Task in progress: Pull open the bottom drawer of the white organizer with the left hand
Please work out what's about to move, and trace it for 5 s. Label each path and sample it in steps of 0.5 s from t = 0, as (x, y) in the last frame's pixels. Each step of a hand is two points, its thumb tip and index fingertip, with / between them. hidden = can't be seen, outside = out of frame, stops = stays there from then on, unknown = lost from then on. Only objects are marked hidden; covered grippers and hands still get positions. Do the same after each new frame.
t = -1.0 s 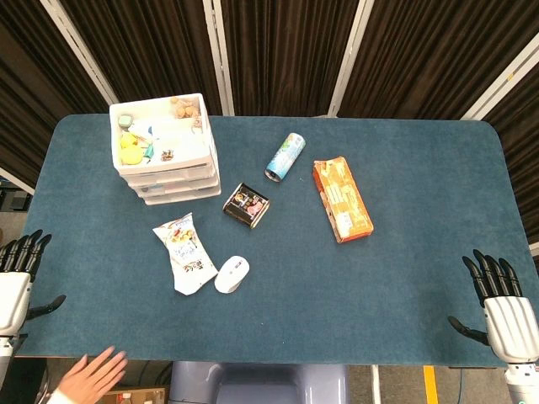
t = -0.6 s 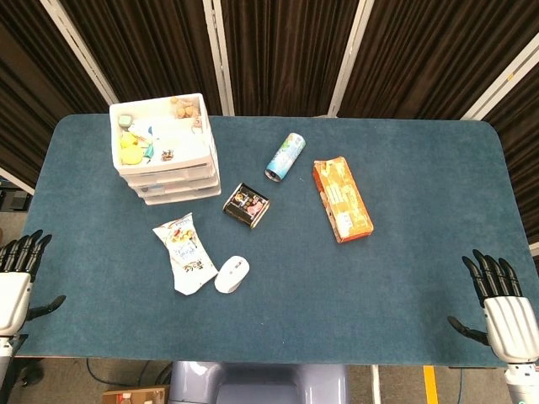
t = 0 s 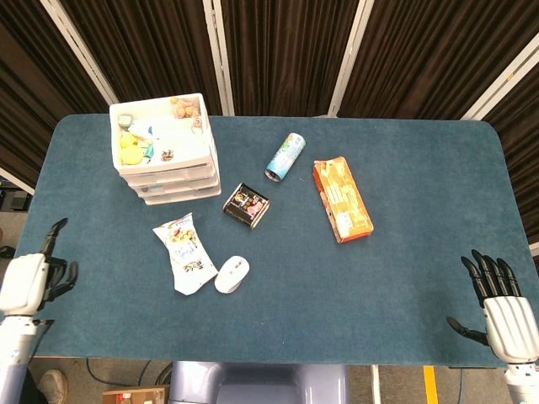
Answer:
clear plastic drawer: (179, 175) (179, 175) (179, 175) (179, 175) (179, 175) (179, 175) (180, 175) (183, 178) (182, 185) (183, 190) (183, 191)
left robot hand: (75, 263)/(67, 219) (134, 245)/(124, 208) (177, 228)/(164, 197) (189, 220)/(176, 193) (198, 214)/(183, 189) (206, 212)/(190, 188) (206, 209)/(192, 186) (209, 210)/(198, 188) (209, 224)/(200, 200) (199, 232)/(203, 210) (185, 224)/(191, 207)
right robot hand: (447, 317)/(461, 257) (446, 318)/(461, 256) (445, 318)/(460, 255) (447, 319)/(463, 257) (455, 321)/(475, 259) (466, 322)/(491, 261) (461, 321)/(484, 259) (459, 321)/(482, 259) stops

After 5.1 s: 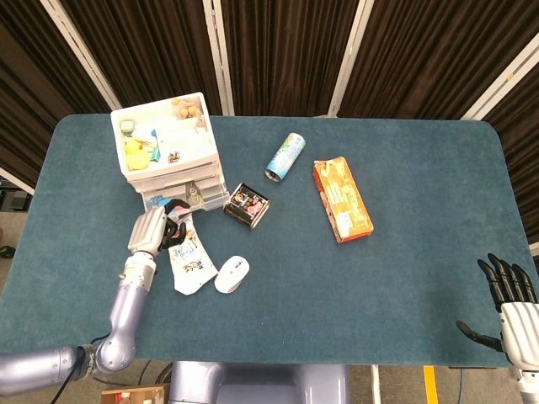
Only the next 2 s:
clear plastic drawer: (183, 191) (183, 191) (185, 198) (187, 205) (187, 205)
left robot hand: (184, 223)/(189, 206) (179, 225)/(181, 208) (183, 233)/(187, 216) (180, 245)/(180, 213) (175, 254)/(167, 198)

